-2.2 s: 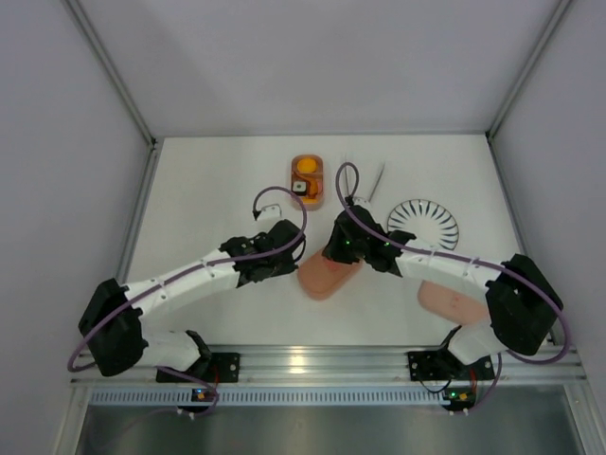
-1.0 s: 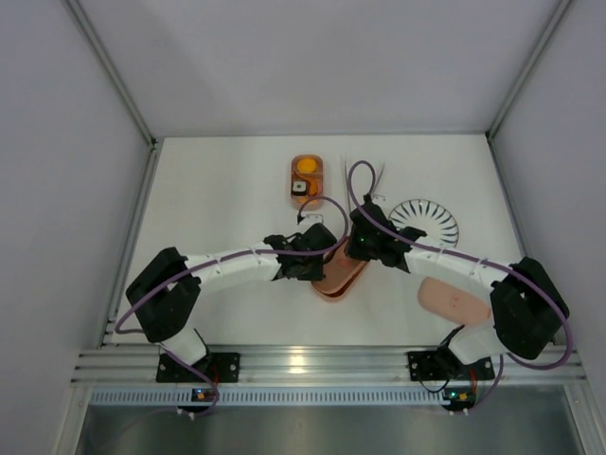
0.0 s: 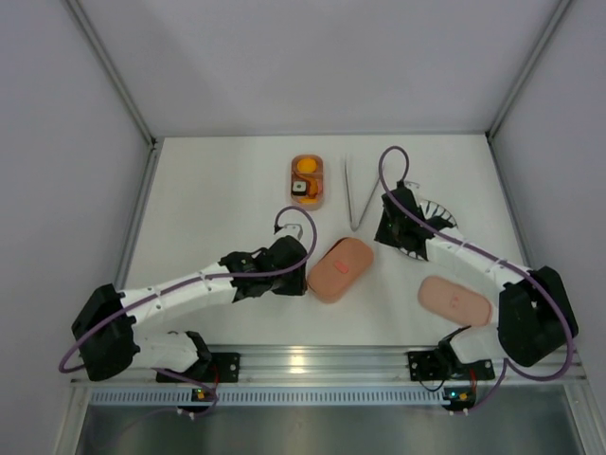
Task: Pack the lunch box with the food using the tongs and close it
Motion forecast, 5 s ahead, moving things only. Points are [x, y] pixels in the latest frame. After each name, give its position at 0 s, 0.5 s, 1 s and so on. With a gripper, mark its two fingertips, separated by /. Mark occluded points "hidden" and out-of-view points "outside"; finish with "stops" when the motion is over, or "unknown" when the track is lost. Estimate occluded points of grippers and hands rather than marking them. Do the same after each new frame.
robot's left gripper: [295, 286]/[306, 287] [302, 294]/[312, 294] [305, 296]/[315, 297] [307, 295]/[317, 296] [308, 292]/[319, 293] [287, 252]/[298, 250] [296, 251]/[307, 249] [301, 250]/[311, 249] stops
robot's right gripper: [378, 234]/[383, 236] [369, 245]/[374, 246] [365, 246]/[369, 247] [367, 239]/[372, 241] [372, 237]/[374, 238] [360, 267]/[361, 267] [357, 271]/[358, 271] [355, 274]/[356, 274] [353, 275]/[354, 275] [356, 273]/[359, 273] [348, 280]/[351, 280]

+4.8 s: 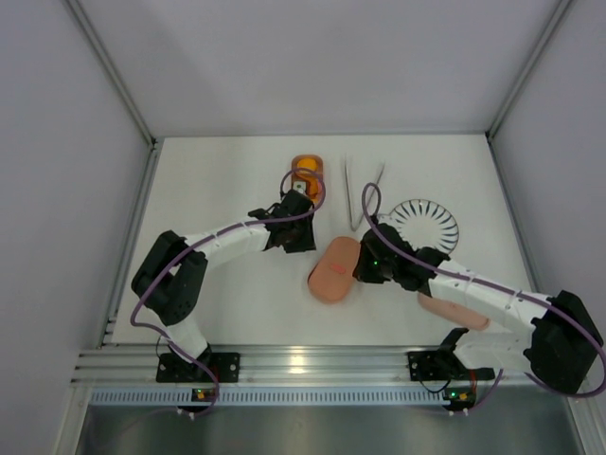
robot's left gripper: [304, 249]/[314, 248] [307, 248]/[317, 247] [310, 246]/[320, 244] [310, 246]/[320, 245] [310, 246]/[320, 245] [311, 246]/[320, 245] [310, 246]/[320, 245] [296, 244]/[307, 242] [278, 245]/[289, 242] [292, 281]/[296, 280] [296, 295]/[298, 294]
robot's right gripper: [354, 273]/[357, 273] [338, 297]/[341, 297] [339, 309]/[341, 308] [343, 312]/[346, 311] [339, 307]/[342, 307] [337, 302]/[340, 302] [337, 296]/[340, 296] [366, 257]/[376, 258] [368, 248]/[379, 249] [368, 237]/[378, 238] [366, 244]/[373, 245]

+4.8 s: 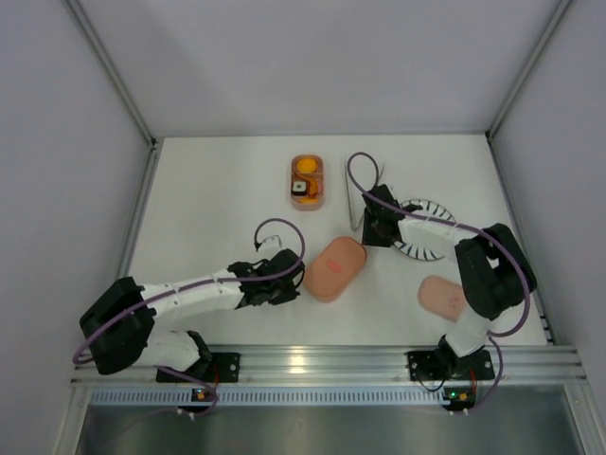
pink lid with red tab: [334, 266] [338, 268] [344, 271] [348, 274] [350, 277] [350, 276] [349, 275] [344, 270] [336, 264] [333, 260] [331, 260]
pink lunch box base: [336, 270] [339, 272] [345, 275] [347, 279] [349, 282] [349, 281] [349, 280] [344, 275] [337, 269] [333, 266] [332, 266]
robot's left gripper: [292, 294]/[294, 293] [305, 290]/[306, 290] [310, 287]/[312, 286] [317, 299]/[319, 298] [326, 314]/[326, 314] [331, 312]/[331, 312] [324, 305]/[325, 305] [311, 289]/[311, 289] [295, 268]/[295, 267] [296, 252]/[298, 251] [290, 249]/[292, 248]
robot's right gripper: [366, 242]/[374, 243] [363, 241]/[370, 242] [366, 240]/[373, 241] [366, 243]/[373, 244] [367, 244]/[374, 245] [368, 245]/[375, 246] [371, 247]/[378, 248] [375, 251]/[382, 252] [367, 259]/[374, 260] stops

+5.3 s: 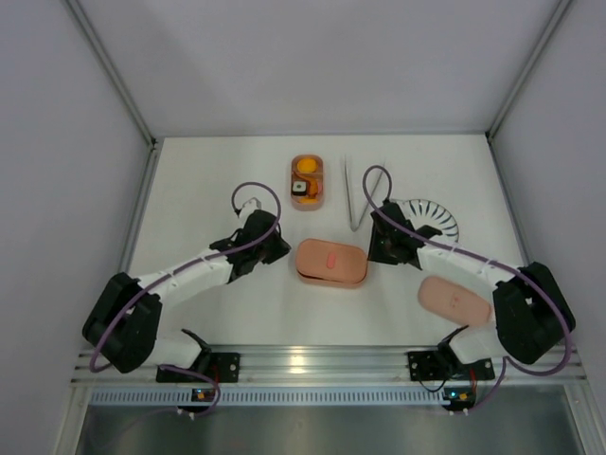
robot's left gripper: [286, 249]/[289, 247] [289, 242]/[296, 239] [292, 245]/[301, 243] [293, 248]/[301, 247] [294, 251]/[301, 250] [295, 254]/[301, 253] [296, 257]/[301, 257] [296, 261]/[301, 261] [296, 266]/[301, 266] [298, 270]/[303, 270] [298, 270]/[303, 271]

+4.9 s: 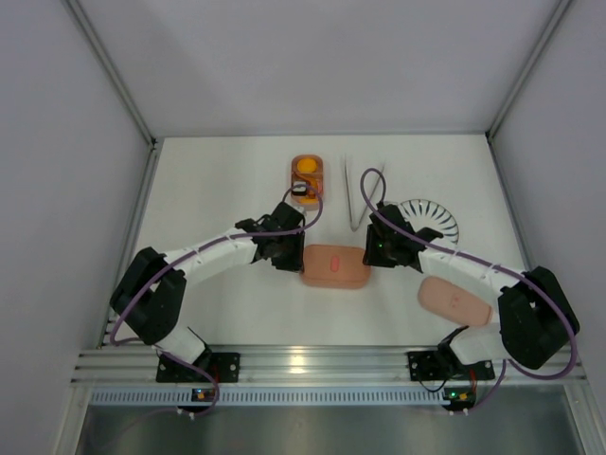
robot's left gripper: [298, 270]/[303, 271] [298, 270]/[303, 271] [299, 271]/[304, 271] [299, 271]/[307, 271] [296, 271]/[310, 272] [292, 270]/[307, 271] [295, 256]/[311, 258] [291, 234]/[308, 236] [293, 237]/[310, 239] stops
robot's right gripper: [364, 260]/[373, 261] [362, 260]/[370, 260] [362, 259]/[371, 260] [363, 258]/[372, 259] [363, 258]/[372, 259] [367, 257]/[378, 258] [384, 240]/[395, 242] [418, 272]/[428, 276] [420, 285]/[428, 289] [420, 284]/[423, 286] [425, 278]/[425, 278]

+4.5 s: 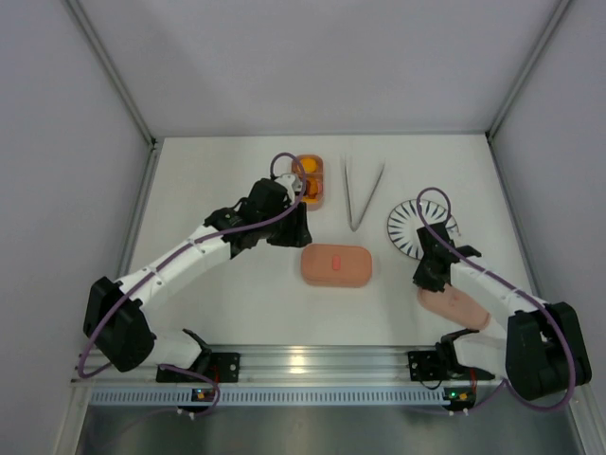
flat pale pink lid: [454, 302] [449, 293] [427, 268] [410, 274] [402, 284] [402, 284] [402, 284] [398, 271] [394, 265] [389, 245] [378, 218]
white plate with dark stripes: [422, 229] [422, 229] [422, 229] [422, 229] [422, 229] [422, 229] [422, 229] [438, 218] stops
robot's left gripper: [294, 238]/[310, 240] [294, 239]/[311, 240] [296, 237]/[312, 238] [302, 228]/[315, 223] [306, 229]/[317, 224] [303, 228]/[315, 224] [303, 229]/[314, 225] [302, 230]/[314, 226] [300, 230]/[313, 227] [304, 232]/[316, 228] [314, 246]/[325, 239]
robot's right gripper: [420, 284]/[423, 286] [425, 278]/[425, 278] [421, 247]/[421, 247] [409, 201]/[409, 201] [418, 253]/[424, 256] [419, 278]/[425, 281] [416, 278]/[424, 281] [414, 276]/[415, 276] [413, 272]/[413, 273] [405, 251]/[406, 252] [389, 231]/[389, 231]

